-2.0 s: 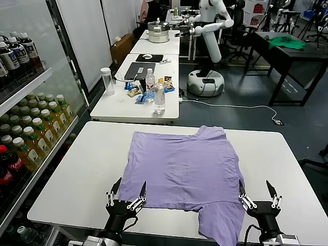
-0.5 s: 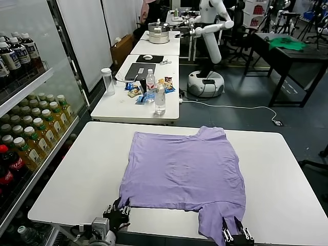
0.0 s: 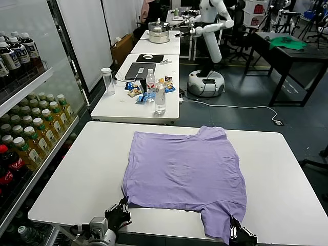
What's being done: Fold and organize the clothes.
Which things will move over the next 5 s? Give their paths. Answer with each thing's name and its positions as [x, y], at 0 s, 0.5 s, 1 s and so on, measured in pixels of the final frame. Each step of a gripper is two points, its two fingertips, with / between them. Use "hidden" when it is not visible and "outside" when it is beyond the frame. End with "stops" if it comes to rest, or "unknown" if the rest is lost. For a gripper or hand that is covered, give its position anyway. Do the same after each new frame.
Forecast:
purple T-shirt: [189, 175] [188, 169] [187, 163] [186, 158] [185, 157] [185, 157] [185, 157] [185, 158] [187, 166] [189, 177] [189, 183]
robot's left gripper: [128, 196]/[129, 196] [127, 183]/[128, 183] [128, 173]/[130, 173] [130, 166]/[131, 166] [128, 165]/[132, 166] [122, 166]/[137, 169] [121, 170]/[140, 172] [127, 172]/[136, 173] [131, 175]/[132, 176] [128, 188]/[129, 188] [121, 205]/[129, 206]
robot's right gripper: [230, 215]/[229, 215] [239, 188]/[237, 188] [238, 168]/[236, 168] [231, 162]/[230, 162] [230, 161]/[228, 161] [239, 157]/[226, 160] [250, 174]/[230, 175] [240, 178]/[230, 178] [238, 184]/[236, 184] [250, 201]/[248, 202] [259, 204]/[248, 206]

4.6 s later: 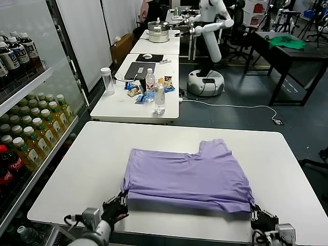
purple T-shirt: [189, 179] [189, 183] [189, 187] [190, 191] [190, 191] [190, 191] [190, 191] [191, 191] [190, 195] [190, 200] [190, 203]
robot's left gripper: [127, 192]/[129, 193] [117, 204]/[129, 206] [112, 181]/[133, 184] [122, 159]/[140, 161] [126, 156]/[143, 158] [131, 158]/[142, 159] [137, 158]/[139, 158] [140, 159]/[141, 159] [133, 167]/[134, 167] [131, 182]/[132, 182] [127, 189]/[134, 191]
robot's right gripper: [252, 205]/[250, 205] [260, 200]/[246, 203] [254, 168]/[233, 171] [237, 148]/[219, 149] [231, 148]/[214, 148] [223, 150]/[215, 150] [215, 150]/[214, 150] [223, 146]/[221, 146] [237, 157]/[235, 157] [244, 175]/[243, 175] [246, 182]/[239, 182]

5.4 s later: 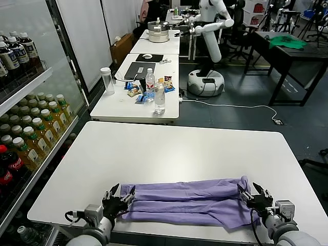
purple T-shirt: [190, 203] [190, 203] [186, 202] [151, 195] [140, 191] [153, 192] [159, 194] [161, 196] [161, 196] [158, 194] [154, 187]
robot's left gripper: [118, 186]/[135, 188] [121, 195]/[138, 195] [125, 195]/[129, 195] [85, 174]/[87, 174] [101, 160]/[103, 159] [152, 167]/[154, 167] [170, 174]/[179, 174] [153, 176]/[173, 177] [130, 180]/[150, 183] [132, 186]/[145, 188] [139, 182]/[141, 182]
robot's right gripper: [252, 182]/[234, 184] [255, 180]/[233, 182] [256, 178]/[235, 180] [257, 175]/[235, 178] [259, 176]/[237, 179] [260, 177]/[238, 179] [260, 178]/[237, 180] [259, 178]/[237, 180] [260, 178]/[238, 180] [261, 177]/[239, 179] [262, 177]/[240, 179]

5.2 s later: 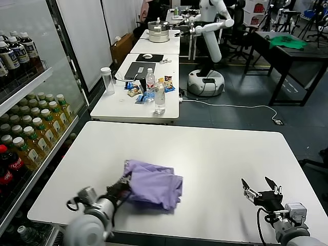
purple T-shirt: [152, 184] [134, 179] [117, 174] [131, 179] [146, 187] [146, 187] [146, 186] [151, 183] [168, 169] [185, 155] [189, 152]
robot's left gripper: [131, 174]/[133, 173] [90, 146]/[92, 145] [114, 158]/[116, 158] [147, 168]/[153, 170] [152, 171]/[171, 174] [116, 170]/[139, 170] [104, 171]/[126, 170] [101, 172]/[123, 170] [102, 172]/[124, 170] [104, 172]/[126, 171] [110, 172]/[132, 171]
robot's right gripper: [262, 176]/[239, 178] [259, 174]/[236, 176] [257, 172]/[235, 174] [256, 171]/[234, 173] [246, 169]/[224, 171] [202, 178]/[183, 181] [180, 182]/[167, 183] [179, 178]/[177, 178] [193, 150]/[191, 151] [213, 124]/[207, 128] [243, 143]/[224, 148]

